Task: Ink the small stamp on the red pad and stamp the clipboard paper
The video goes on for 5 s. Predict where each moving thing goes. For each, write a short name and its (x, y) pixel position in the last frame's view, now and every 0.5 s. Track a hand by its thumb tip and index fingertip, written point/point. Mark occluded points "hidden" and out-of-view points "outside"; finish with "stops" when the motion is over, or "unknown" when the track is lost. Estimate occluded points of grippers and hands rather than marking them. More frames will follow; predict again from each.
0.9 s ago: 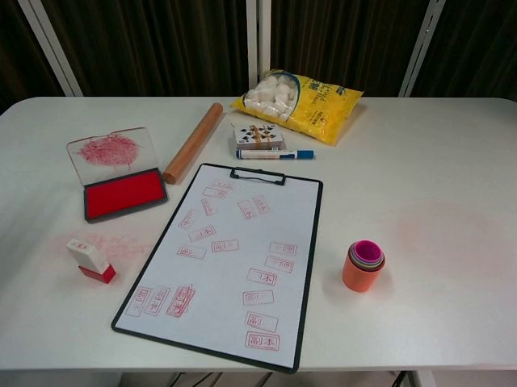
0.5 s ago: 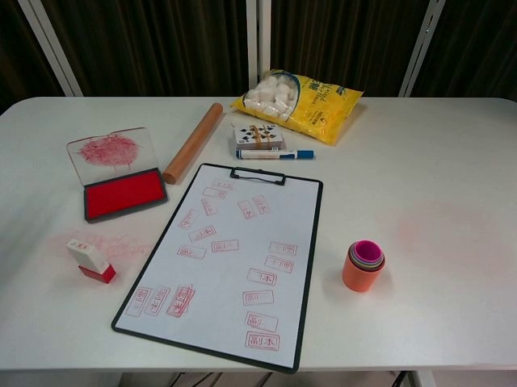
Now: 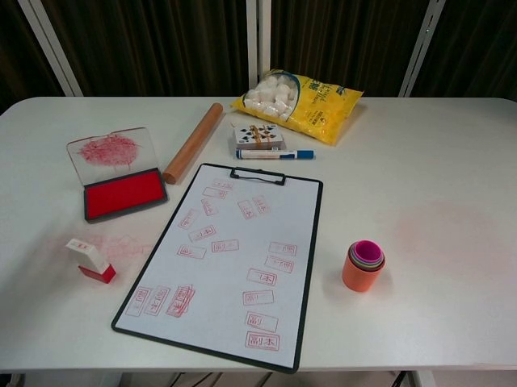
small white and red stamp: (91, 261) (91, 261) (91, 261) (91, 261) (91, 261) (91, 260) (87, 256) (95, 212) (106, 180) (112, 180) (114, 181)
left robot hand: outside (37, 281)/(97, 216) (65, 273)/(102, 234) (80, 269)/(105, 244) (84, 264)/(101, 247) (87, 264)/(97, 252) (87, 261)/(89, 249) (95, 214)/(92, 202) (110, 177)/(108, 168) (117, 177)/(115, 167) (121, 180)/(118, 170)

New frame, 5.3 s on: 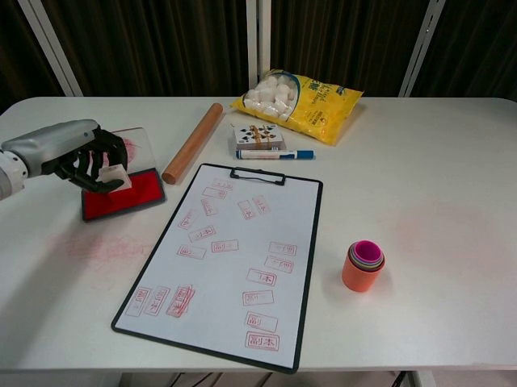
small white and red stamp: (115, 182) (124, 176) (180, 178) (233, 200) (233, 210) (231, 213) (228, 197) (144, 189) (79, 201) (76, 228) (77, 235)
left robot hand: (123, 182)/(120, 172) (130, 176)/(128, 165) (187, 178)/(185, 164) (240, 200)/(238, 186) (240, 210)/(237, 197) (236, 218)/(233, 202) (233, 202)/(231, 184) (151, 195)/(149, 178) (87, 207)/(85, 190) (82, 234)/(81, 217) (81, 241)/(85, 224)

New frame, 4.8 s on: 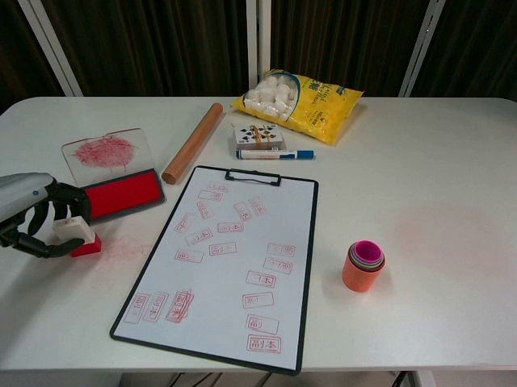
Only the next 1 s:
left robot hand: (83, 241)/(82, 225) (78, 240)/(90, 223) (72, 240)/(90, 202)

